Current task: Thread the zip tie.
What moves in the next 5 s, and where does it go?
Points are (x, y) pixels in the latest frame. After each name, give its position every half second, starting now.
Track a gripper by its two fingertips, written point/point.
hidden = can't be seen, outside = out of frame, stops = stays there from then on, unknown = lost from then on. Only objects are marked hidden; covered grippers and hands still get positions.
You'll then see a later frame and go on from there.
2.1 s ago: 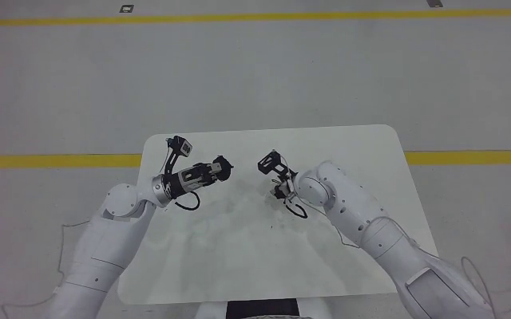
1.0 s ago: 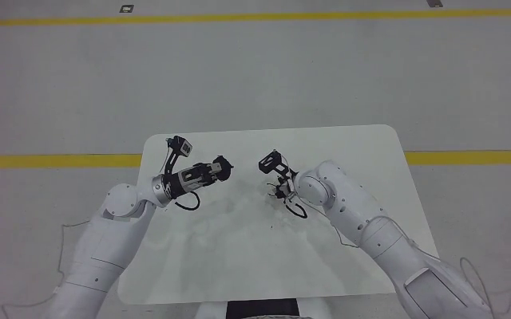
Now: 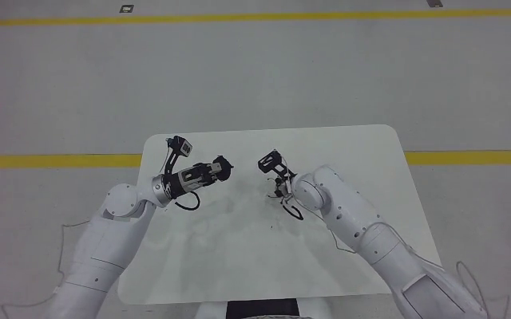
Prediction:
black zip tie: (275, 187) (271, 183) (267, 179) (256, 144) (256, 144) (256, 142) (253, 142) (250, 145) stops
round black holder: (223, 168) (223, 168) (223, 168) (228, 170) (232, 167) (235, 162) stops
robot's left gripper: (231, 164)/(231, 164) (231, 164)/(231, 164) (231, 164)/(231, 164) (236, 166)/(236, 165) (239, 162)/(239, 162) (244, 154)/(244, 154) stops
robot's right gripper: (278, 186)/(278, 186) (269, 183)/(270, 182) (265, 179)/(265, 179) (254, 143)/(255, 143) (255, 142)/(255, 142) (254, 138)/(254, 138) (249, 140)/(250, 140) (247, 143)/(247, 143) stops

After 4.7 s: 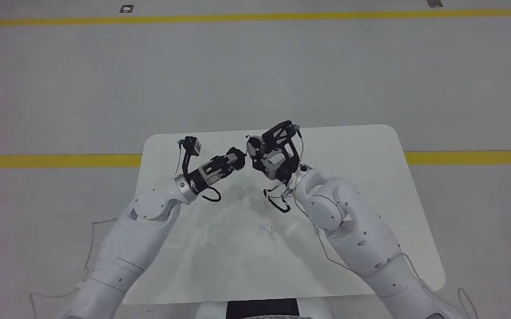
robot's left gripper: (244, 153)/(244, 152) (244, 153)/(244, 152) (244, 153)/(244, 152) (244, 153)/(244, 152) (244, 153)/(244, 152) (244, 153)/(244, 152) (244, 153)/(244, 152) (244, 153)/(244, 152) (244, 153)/(244, 152) (240, 158)/(240, 157) (237, 161)/(237, 161)

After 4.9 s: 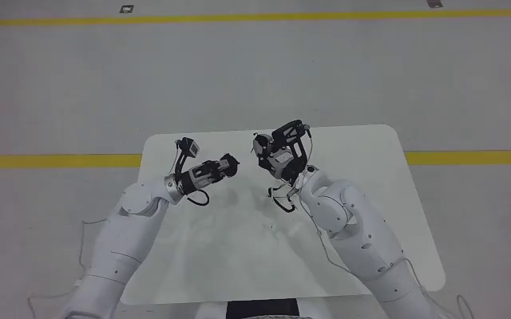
black zip tie: (255, 144) (253, 144) (249, 145) (246, 148) (245, 150) stops
robot's right gripper: (252, 141)/(253, 141) (252, 141)/(252, 141) (246, 144)/(246, 143) (243, 147)/(244, 146) stops

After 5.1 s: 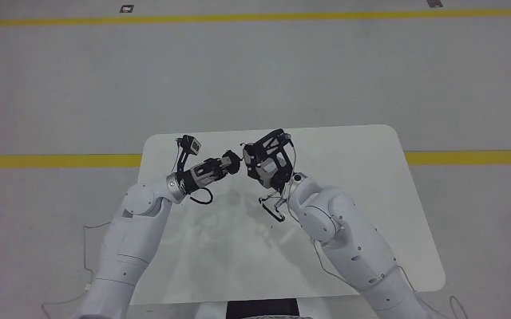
black zip tie: (243, 152) (243, 153) (241, 157) (240, 159) (241, 159) (243, 156) (241, 158) (240, 159) (239, 156) (234, 151) (233, 146)
robot's left gripper: (239, 157)/(239, 157) (239, 157)/(239, 157) (239, 157)/(239, 157) (239, 157)/(239, 157) (239, 157)/(239, 157) (239, 157)/(239, 157) (239, 157)/(239, 157) (239, 157)/(239, 157) (240, 157)/(240, 156) (232, 150)/(232, 149) (234, 148)/(234, 148)
robot's right gripper: (242, 150)/(243, 150) (242, 151)/(242, 151) (239, 154)/(240, 154) (231, 158)/(251, 145) (226, 164)/(261, 140) (241, 150)/(241, 149) (239, 153)/(239, 153) (239, 153)/(239, 153) (243, 171)/(279, 145) (246, 173)/(288, 139) (246, 177)/(282, 135)

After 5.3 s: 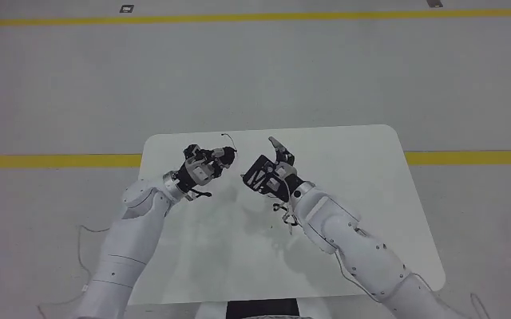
black zip tie: (233, 144) (230, 139) (226, 136) (226, 136) (226, 136) (226, 136) (224, 136) (230, 142) (239, 144) (244, 143) (246, 143)
robot's right gripper: (241, 179)/(275, 137) (240, 179)/(275, 137) (233, 174)/(266, 130) (228, 171)/(260, 126) (228, 157)/(242, 136) (230, 152)/(238, 140) (233, 146)/(234, 146) (240, 145)/(240, 145) (251, 143)/(251, 143) (256, 142)/(256, 141) (258, 142)/(259, 141)

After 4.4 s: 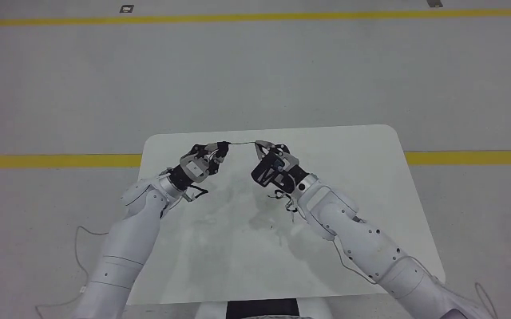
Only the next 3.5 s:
black zip tie: (244, 143) (245, 143) (247, 143) (233, 153) (228, 156) (228, 156) (228, 156) (239, 166)
round black holder: (223, 148) (223, 148) (223, 148) (223, 148) (223, 148) (223, 148) (224, 148) (233, 159)
robot's left gripper: (229, 143)/(229, 143) (229, 143)/(229, 143) (229, 143)/(229, 143) (229, 143)/(229, 143) (229, 143)/(229, 143) (229, 143)/(229, 143) (230, 143)/(229, 143) (241, 154)/(241, 154)
robot's right gripper: (255, 142)/(255, 142) (258, 141)/(258, 141) (261, 142)/(262, 141) (264, 143)/(269, 138) (257, 162)/(295, 125) (261, 160)/(302, 124) (276, 151)/(321, 121) (276, 151)/(321, 121)

